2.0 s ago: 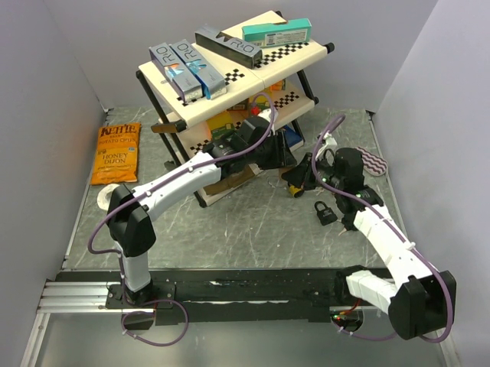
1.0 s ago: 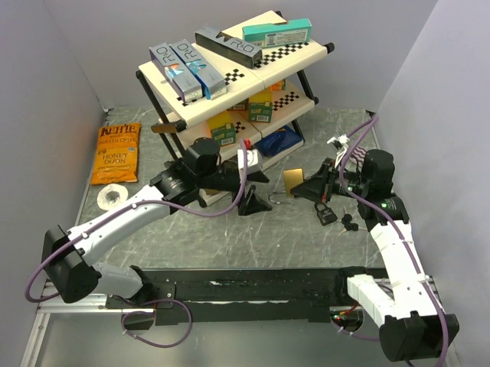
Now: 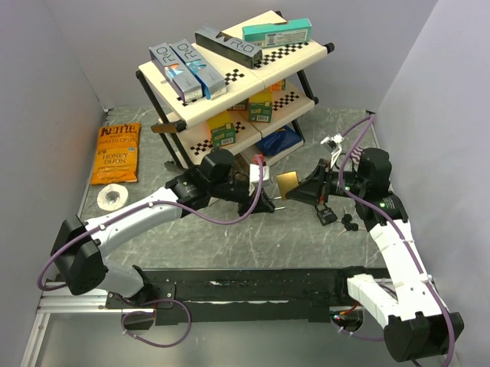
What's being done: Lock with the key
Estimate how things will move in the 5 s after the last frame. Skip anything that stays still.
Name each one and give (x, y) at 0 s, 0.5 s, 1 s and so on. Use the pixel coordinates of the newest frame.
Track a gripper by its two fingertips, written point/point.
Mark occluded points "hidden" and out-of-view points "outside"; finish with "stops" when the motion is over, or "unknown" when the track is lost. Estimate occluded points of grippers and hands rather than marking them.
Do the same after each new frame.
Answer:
brass padlock: (283, 189) (276, 218) (275, 216) (273, 212) (272, 208) (272, 207) (271, 208) (268, 210) (268, 208) (272, 197) (275, 189)
robot's left gripper: (274, 209)/(274, 210) (262, 222)/(262, 223) (262, 219)/(262, 220) (261, 215)/(261, 216) (259, 213)/(259, 214) (260, 211)/(260, 212) (260, 215)/(260, 215) (260, 216)/(260, 217) (271, 210)/(271, 210) (269, 199)/(269, 200) (269, 184)/(269, 185)
robot's right gripper: (285, 194)/(287, 191) (290, 197)/(300, 179) (288, 227)/(289, 202) (281, 218)/(282, 214) (279, 216)/(280, 211) (280, 214)/(281, 209) (276, 215)/(276, 210) (271, 216)/(272, 211) (263, 225)/(264, 220) (272, 215)/(273, 196) (275, 207)/(277, 183)

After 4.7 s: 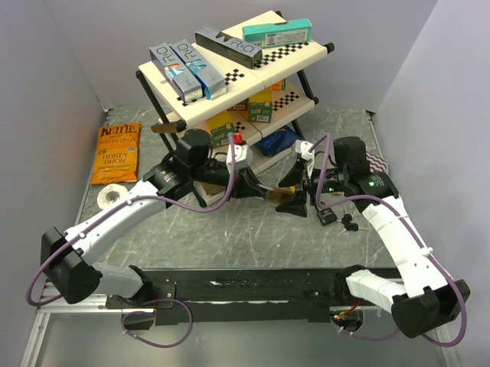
brass padlock: (273, 193) (276, 187) (278, 181) (276, 182) (275, 183) (274, 182) (272, 181) (270, 189) (264, 190) (264, 189) (256, 183)
small silver key: hidden hidden hidden hidden hidden hidden hidden hidden (283, 194) (284, 193) (299, 193)
robot's left gripper: (266, 193)/(266, 194) (270, 183)/(270, 183) (271, 179)/(271, 180) (258, 179)/(258, 191) (259, 187)/(259, 188) (259, 189)/(259, 190) (262, 188)/(262, 188) (257, 193)/(257, 194) (251, 193)/(250, 194) (251, 192)/(251, 192) (242, 187)/(242, 187)
robot's right gripper: (275, 208)/(278, 186) (274, 201)/(275, 182) (273, 194)/(273, 189) (272, 197)/(272, 192) (272, 196)/(272, 191) (268, 198)/(268, 193) (265, 195)/(264, 191) (274, 199)/(274, 177) (285, 200)/(286, 185) (284, 194)/(284, 192) (301, 192)/(301, 192)

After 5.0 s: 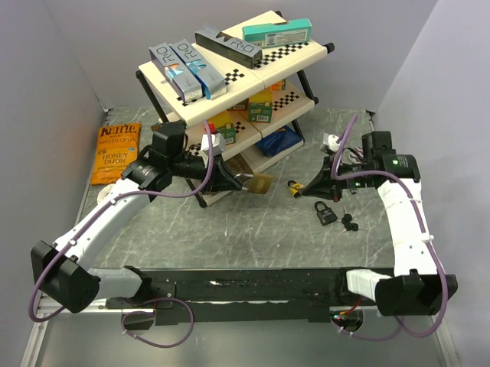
brass padlock: (256, 183) (255, 196) (254, 203) (253, 204) (266, 206) hidden hidden hidden (276, 218) stops
small silver key: (301, 193) (301, 209) (300, 219) (297, 222) hidden hidden hidden hidden (297, 222) stops
robot's left gripper: (242, 187)/(242, 187) (241, 192)/(241, 193) (241, 205)/(241, 205) (240, 207)/(240, 208) (256, 212)/(256, 212) (266, 209)/(266, 209) (266, 209)/(266, 209) (243, 184)/(249, 209) (231, 183)/(241, 208) (221, 189)/(232, 212) (214, 189)/(226, 210)
robot's right gripper: (303, 192)/(303, 192) (311, 216)/(311, 216) (302, 222)/(302, 222) (298, 223)/(308, 213) (286, 218)/(293, 190) (273, 221)/(280, 193) (270, 215)/(276, 196) (279, 223)/(291, 211) (269, 219)/(285, 216) (264, 218)/(280, 218) (260, 216)/(281, 217)

